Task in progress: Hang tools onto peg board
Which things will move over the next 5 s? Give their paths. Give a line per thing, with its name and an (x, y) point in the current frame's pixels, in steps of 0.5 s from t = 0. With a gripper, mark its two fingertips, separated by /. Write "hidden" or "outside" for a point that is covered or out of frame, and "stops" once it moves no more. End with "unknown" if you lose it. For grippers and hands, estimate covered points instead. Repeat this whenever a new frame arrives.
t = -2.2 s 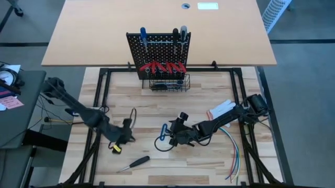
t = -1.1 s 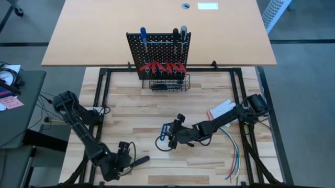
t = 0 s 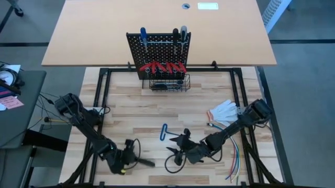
large black-handled screwdriver: (140, 160) (143, 133) (137, 129) (137, 128) (138, 123) (148, 71) (151, 46) (153, 40) (152, 40) stops
robot's left gripper: (135, 155)/(135, 157) (148, 133)/(148, 134) (140, 131)/(140, 132) (140, 130)/(139, 131) (137, 130)/(136, 134) (141, 131)/(139, 135) (143, 134)/(142, 139) stops
robot's right gripper: (167, 148)/(169, 140) (164, 147)/(166, 139) (138, 140)/(140, 131) (134, 134)/(134, 130) (137, 129)/(137, 129) (146, 83)/(146, 83) (152, 57)/(152, 57) (152, 54)/(152, 54) (153, 54)/(153, 54) (153, 56)/(153, 56) (154, 54)/(155, 54)

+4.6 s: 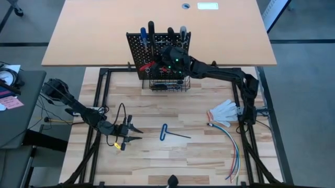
blue T-handle hex key: (171, 134) (171, 134) (171, 134) (171, 134) (171, 134) (171, 134) (171, 134) (171, 134) (170, 134) (167, 135) (165, 128)
robot's right gripper: (153, 56)/(153, 55) (154, 54)/(155, 54) (155, 63)/(158, 60) (157, 69)/(160, 66) (152, 63)/(152, 63) (155, 58)/(155, 58) (152, 73)/(152, 73) (160, 134)/(160, 134) (168, 137)/(170, 131) (168, 135)/(169, 135) (163, 127)/(163, 127)

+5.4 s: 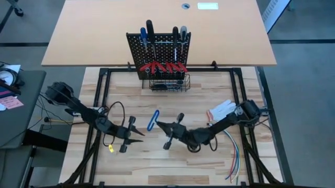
blue T-handle hex key: (160, 124) (156, 129) (152, 134) (141, 139) (132, 143) (132, 144) (136, 130) (147, 94) (156, 64) (160, 57) (167, 55)
robot's left gripper: (145, 136)/(144, 141) (161, 129)/(161, 136) (164, 133)/(163, 139) (160, 138)/(160, 138) (140, 149)/(140, 149) (143, 148)/(143, 148) (148, 138)/(147, 140) (141, 122)/(140, 126) (142, 128)/(141, 132) stops
robot's right gripper: (159, 121)/(159, 121) (153, 127)/(153, 127) (153, 131)/(153, 131) (152, 136)/(153, 131) (154, 143)/(152, 133) (145, 152)/(142, 146) (142, 144)/(142, 143) (146, 117)/(146, 117) (158, 81)/(158, 81) (162, 78)/(162, 78) (165, 78)/(165, 77)

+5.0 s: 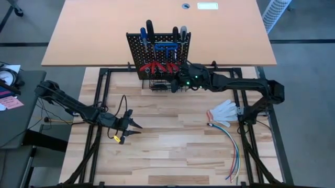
robot's right gripper: (165, 78)/(165, 77) (163, 75)/(163, 74) (161, 78)/(161, 78) (163, 75)/(164, 75) (164, 74)/(164, 73) (165, 74)/(165, 74) (166, 72)/(166, 72) (165, 74)/(165, 74) (168, 72)/(168, 72) stops

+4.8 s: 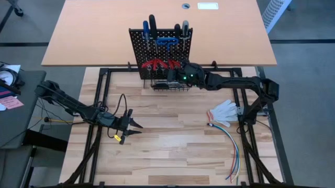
robot's right gripper: (167, 70)/(167, 70) (168, 68)/(168, 68) (167, 70)/(167, 70) (169, 74)/(169, 74) (170, 76)/(172, 75) (170, 80)/(175, 76) (163, 82)/(166, 78) (163, 52)/(163, 51) (166, 50)/(166, 50) (168, 47)/(168, 46) (169, 45)/(169, 45)

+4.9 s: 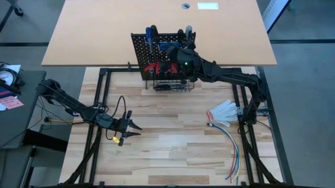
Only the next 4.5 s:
blue T-handle hex key: (171, 53) (171, 54) (171, 54) (171, 54) (171, 54) (171, 54) (170, 55) (169, 57) (168, 58) (169, 60)
robot's right gripper: (169, 46)/(169, 45) (167, 48)/(167, 47) (169, 55)/(169, 55) (169, 57)/(169, 57) (178, 84)/(181, 80) (169, 70)/(176, 66) (169, 63)/(172, 61) (170, 63)/(170, 62) stops

